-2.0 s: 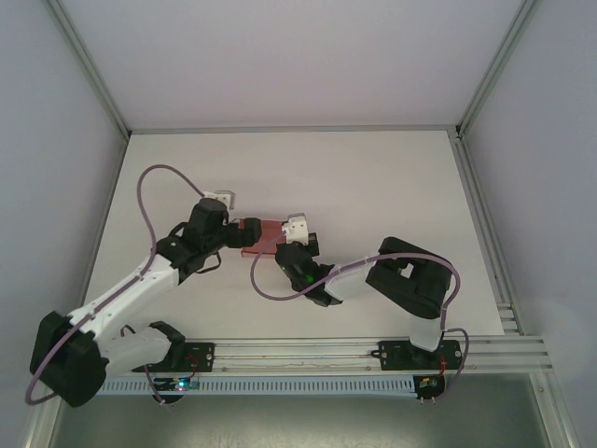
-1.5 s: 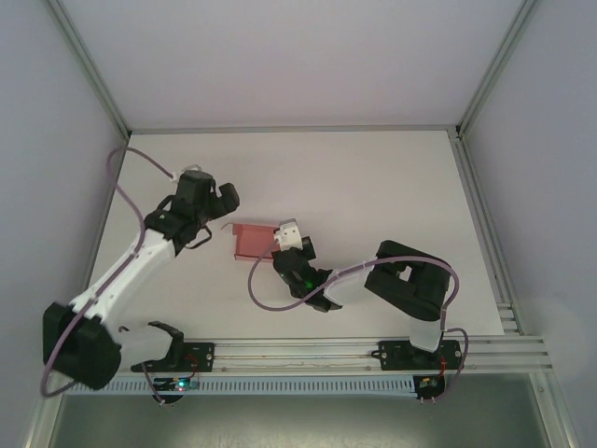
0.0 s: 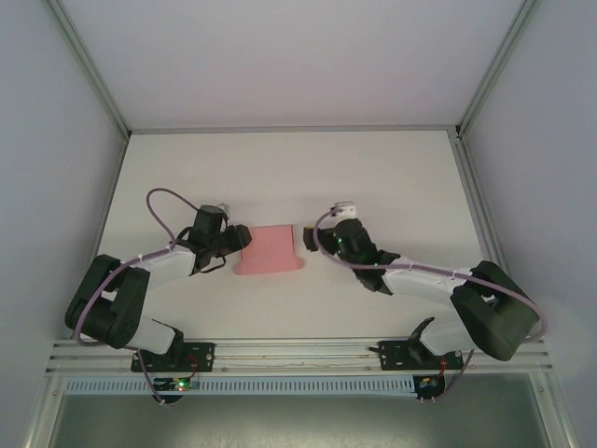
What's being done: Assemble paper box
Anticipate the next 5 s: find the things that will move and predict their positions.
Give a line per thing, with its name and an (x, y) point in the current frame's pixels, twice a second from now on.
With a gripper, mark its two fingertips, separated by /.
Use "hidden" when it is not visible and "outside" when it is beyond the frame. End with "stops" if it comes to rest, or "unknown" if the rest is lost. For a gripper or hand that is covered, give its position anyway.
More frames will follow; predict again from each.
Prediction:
pink paper box: (269, 249) (274, 248) (273, 248) (271, 244) (280, 238) (305, 235) (311, 231) (309, 231) (300, 236) (296, 240) (295, 239)
robot's left gripper: (241, 237)/(249, 234) (250, 234)/(252, 233) (248, 235)/(249, 234) (245, 235)/(246, 235) (268, 193)/(293, 213) (285, 220)/(290, 256) (293, 221)/(295, 243) (296, 223)/(298, 236) (281, 229)/(281, 241) stops
robot's right gripper: (307, 227)/(337, 223) (291, 225)/(314, 227) (280, 233)/(299, 237) (281, 233)/(288, 236) (297, 218)/(303, 223) (326, 223)/(330, 234) (327, 221)/(330, 233) (348, 200)/(356, 222) (352, 193)/(378, 187) (321, 225)/(333, 216) (324, 226)/(324, 226)

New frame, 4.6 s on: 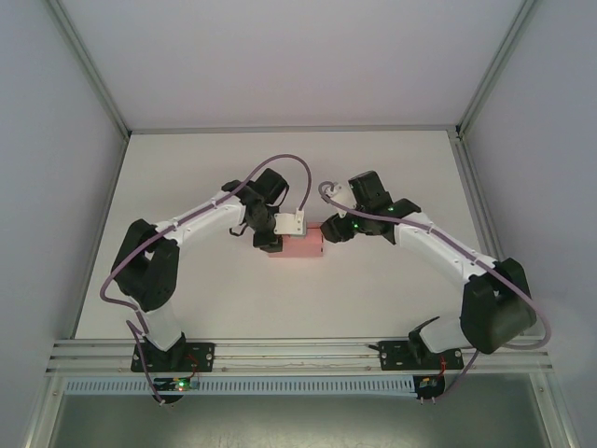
pink paper box: (296, 241) (295, 238) (294, 235) (295, 233) (298, 233) (300, 233) (300, 233) (302, 235) (303, 237) stops
robot's left gripper: (281, 234)/(281, 245) (282, 233)/(282, 244) (280, 229)/(281, 241) (281, 228)/(282, 240) (285, 229)/(286, 241) (286, 228)/(287, 240) (286, 228)/(287, 240) (288, 228)/(289, 240) (291, 224)/(293, 244) (269, 200)/(286, 225) (275, 218)/(280, 223)
robot's right gripper: (322, 227)/(331, 220) (323, 226)/(323, 226) (316, 219)/(316, 219) (318, 219)/(318, 219) (324, 221)/(324, 221) (321, 217)/(321, 217) (323, 220)/(323, 220) (327, 226)/(327, 226) stops

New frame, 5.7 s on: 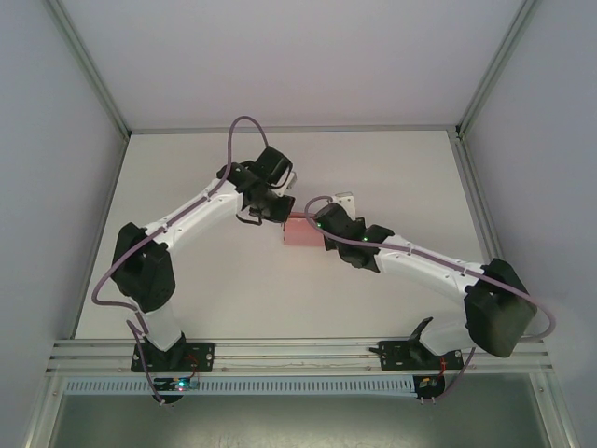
robot's left gripper: (285, 215)/(286, 215) (284, 214)/(284, 214) (283, 223)/(283, 223) (281, 225)/(290, 227) (267, 222)/(297, 223) (264, 229)/(287, 214) (276, 228)/(291, 218) (284, 220)/(294, 215) (289, 222)/(298, 219) stops
robot's right gripper: (338, 224)/(338, 224) (335, 225)/(335, 225) (334, 225)/(334, 225) (335, 228)/(335, 228) (331, 227)/(331, 227) (331, 227)/(331, 227) (329, 228)/(332, 228) (322, 232)/(348, 230) (331, 216)/(355, 218) (333, 221)/(336, 221) (334, 216)/(336, 216)

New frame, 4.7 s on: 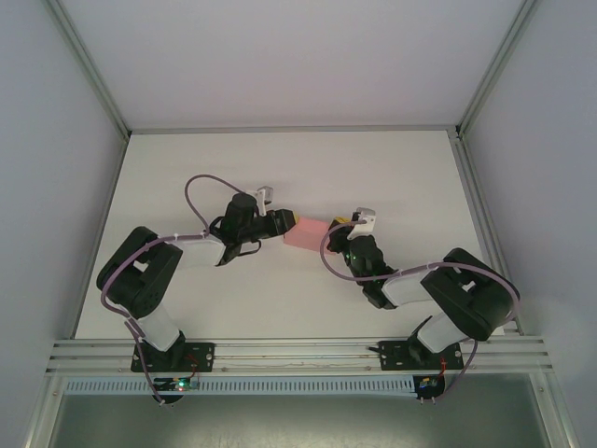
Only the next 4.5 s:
pink paper box: (311, 235) (311, 230) (319, 234) (325, 237) hidden hidden (306, 236) stops
robot's left gripper: (289, 220)/(297, 218) (290, 215)/(297, 216) (291, 212)/(306, 212) (258, 191)/(286, 188) (180, 216)/(213, 204) (174, 216)/(207, 203) (171, 216)/(204, 204) (156, 225)/(188, 216) (175, 215)/(206, 212) (177, 212)/(209, 210)
robot's right gripper: (334, 219)/(336, 219) (334, 215)/(336, 215) (328, 207)/(342, 209) (308, 211)/(332, 189) (317, 242)/(321, 214) (308, 230)/(307, 219) (305, 255)/(304, 224) (381, 217)/(415, 210) (387, 211)/(420, 210) (391, 202)/(424, 203)

